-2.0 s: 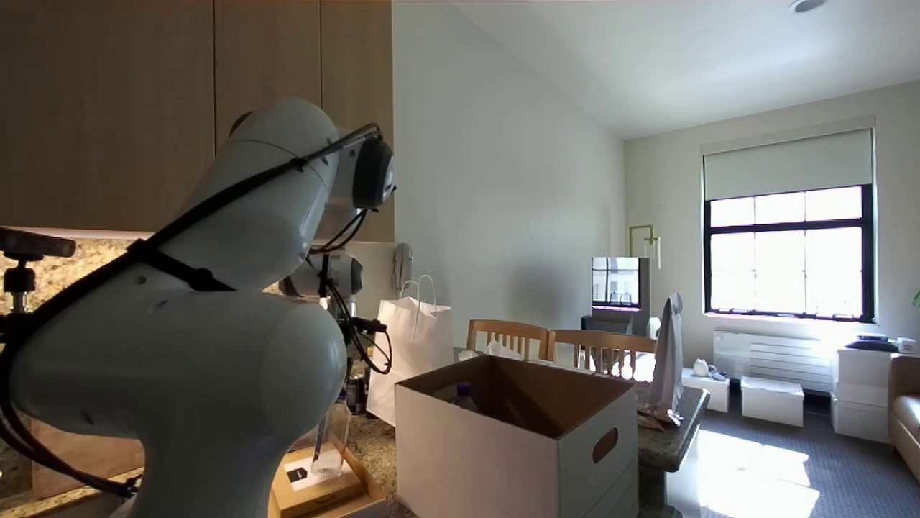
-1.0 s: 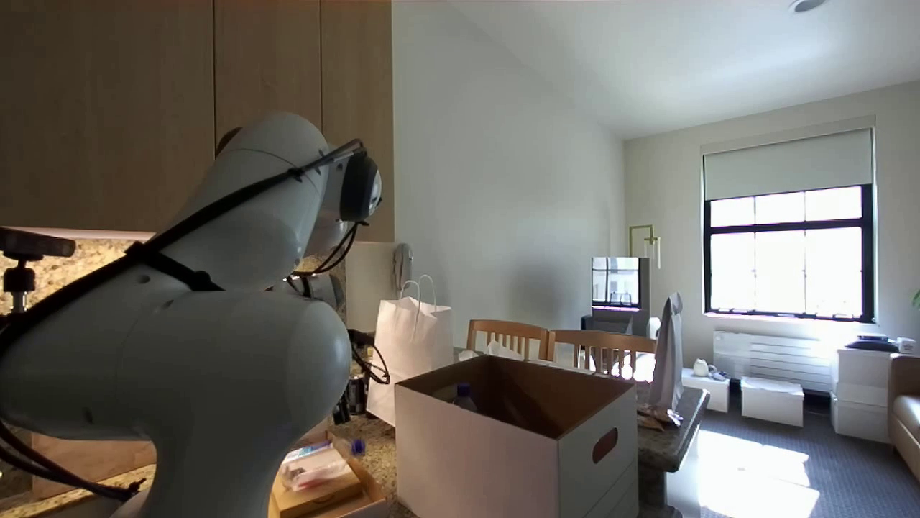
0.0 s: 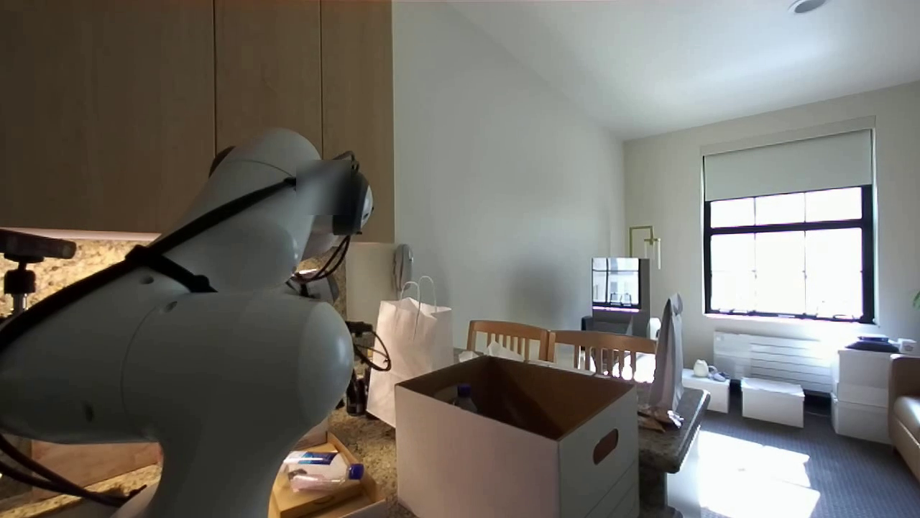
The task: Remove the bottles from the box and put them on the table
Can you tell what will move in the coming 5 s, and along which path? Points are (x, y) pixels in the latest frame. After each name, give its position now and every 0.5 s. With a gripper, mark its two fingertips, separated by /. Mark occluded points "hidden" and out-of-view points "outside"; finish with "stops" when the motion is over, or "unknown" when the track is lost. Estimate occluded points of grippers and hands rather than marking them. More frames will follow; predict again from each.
gripper: (355, 401)/(342, 406) (397, 330)/(373, 332) (443, 269)/(414, 271) (526, 279)/(495, 284) (538, 329)/(508, 333) (505, 351)/(476, 353) (481, 365)/(455, 368) (472, 378)/(447, 384) (476, 391)/(456, 397) (471, 398)/(462, 400) (467, 397)/(465, 398)

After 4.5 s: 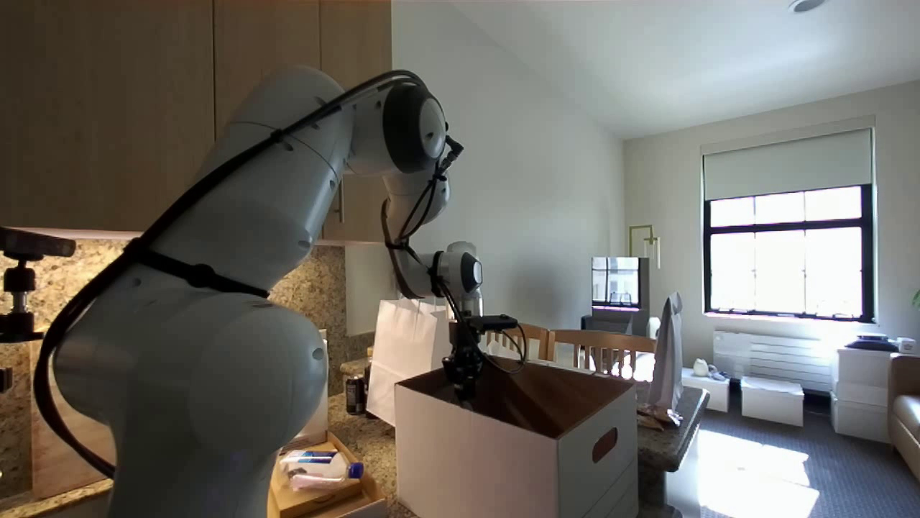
clear plastic bottle with blue cap: (464, 427) (464, 427) (464, 427) (464, 427) (464, 427) (464, 427) (464, 427) (464, 427) (464, 427) (468, 397) (460, 339)
gripper: (471, 398)/(462, 401) (467, 398)/(466, 398) (470, 393)/(457, 397) (470, 386)/(447, 393) (470, 387)/(447, 393) (478, 390)/(453, 395) (469, 405)/(444, 409) (464, 407)/(452, 409) (464, 406)/(454, 407) (467, 368)/(458, 371) (461, 302)/(452, 306)

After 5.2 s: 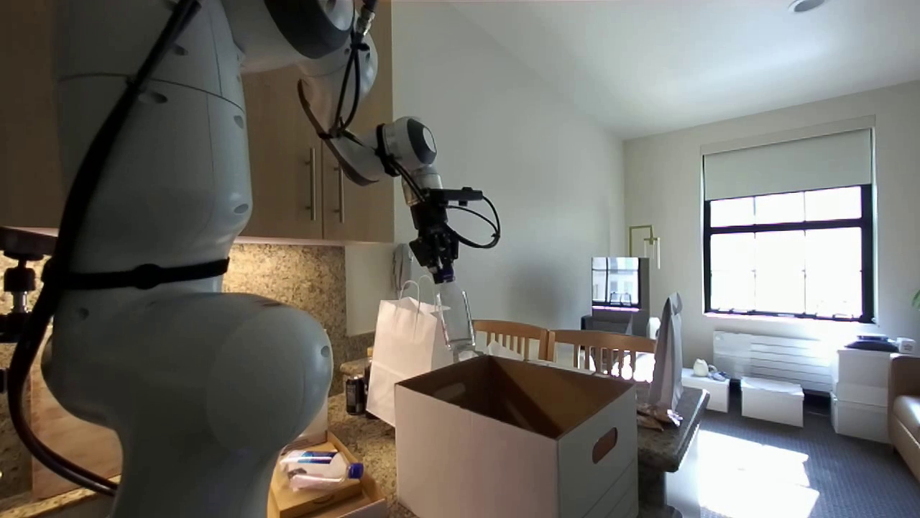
clear plastic bottle with blue cap: (321, 469) (321, 469) (321, 469) (321, 469) (321, 469) (321, 465) (322, 454) (323, 443) stops
clear plastic bottle with blue cap: (456, 315) (387, 299) (344, 319) (331, 363) (338, 407) (322, 427) (307, 440) (293, 452) stops
gripper: (450, 282)/(441, 284) (383, 263)/(372, 261) (336, 289)/(325, 287) (327, 337)/(318, 336) (342, 376)/(334, 377) (325, 390)/(313, 394) (296, 410)/(281, 414) (293, 409)/(271, 416) (321, 376)/(280, 385) (371, 331)/(328, 337) (455, 308)/(412, 311)

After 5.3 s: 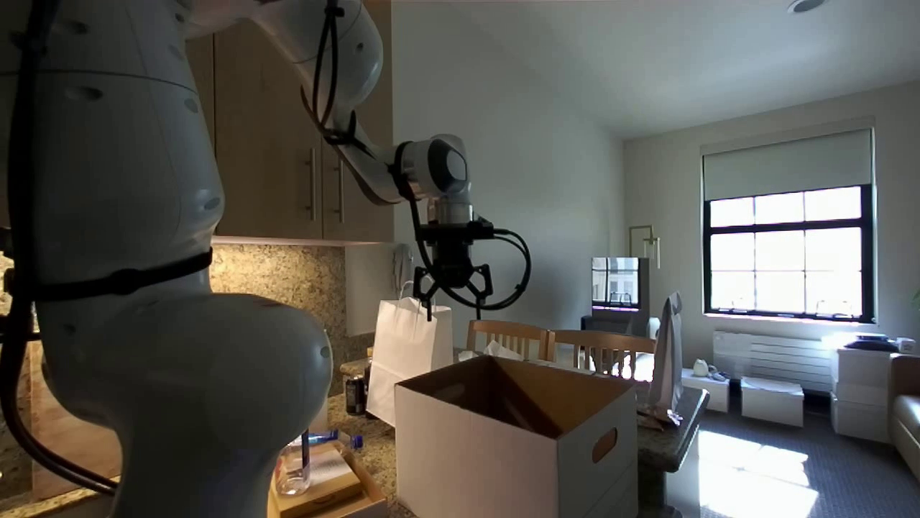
gripper: (476, 319)/(432, 321) (509, 332)/(464, 333) (549, 341)/(503, 338) (559, 370)/(513, 365) (547, 380)/(503, 374) (547, 380)/(503, 374) (542, 401)/(500, 396) (550, 423)/(509, 419) (562, 435)/(520, 432) (564, 438)/(524, 436) (560, 446)/(521, 440)

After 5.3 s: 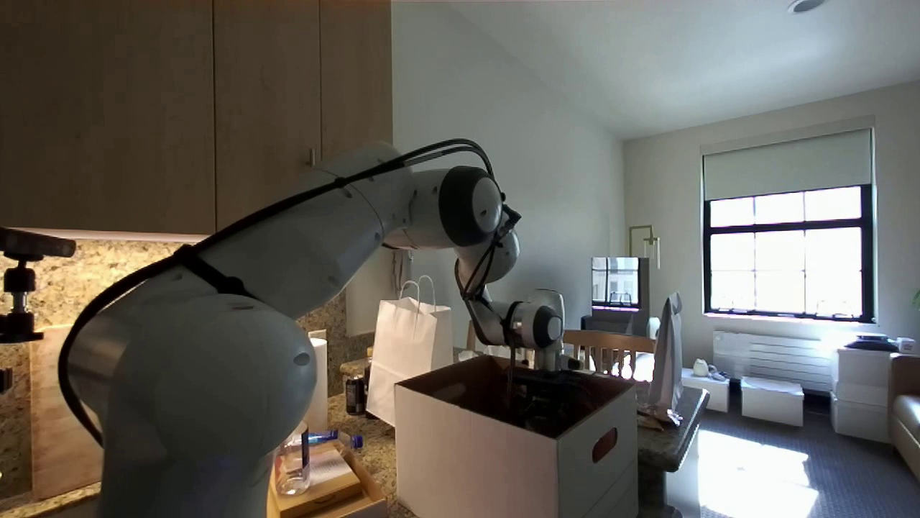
gripper: (559, 450)/(523, 441) (560, 454)/(526, 443) (565, 457)/(530, 446) (572, 453)/(537, 443) (569, 452)/(532, 442) (569, 452)/(533, 442) (572, 451)/(538, 441) (556, 438)/(524, 428) (550, 447)/(520, 433) (573, 473)/(544, 458) (568, 484)/(542, 472)

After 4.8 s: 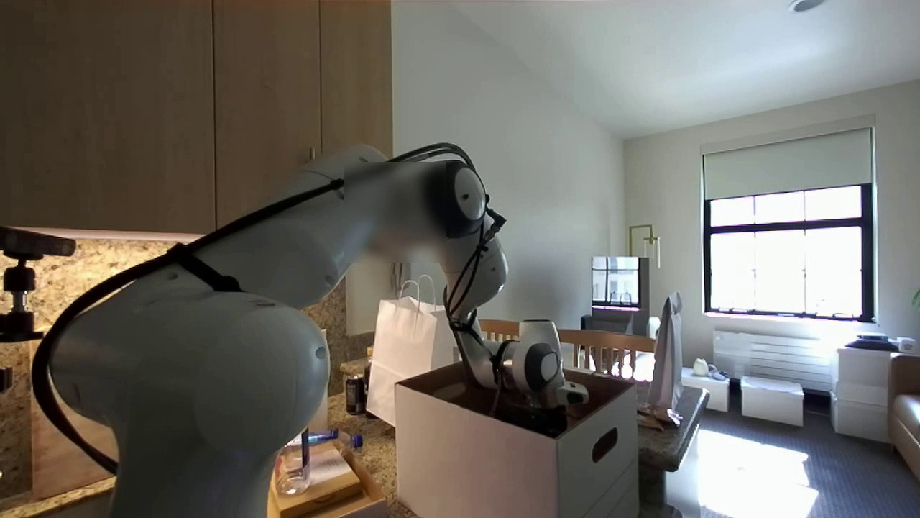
gripper: (572, 490)/(543, 475) (564, 485)/(546, 476) (551, 480)/(549, 479) (535, 452)/(531, 451) (549, 450)/(535, 446) (565, 462)/(536, 453) (586, 470)/(556, 459) (598, 460)/(569, 450) (575, 465)/(546, 454) (563, 463)/(534, 453) (556, 462)/(527, 452)

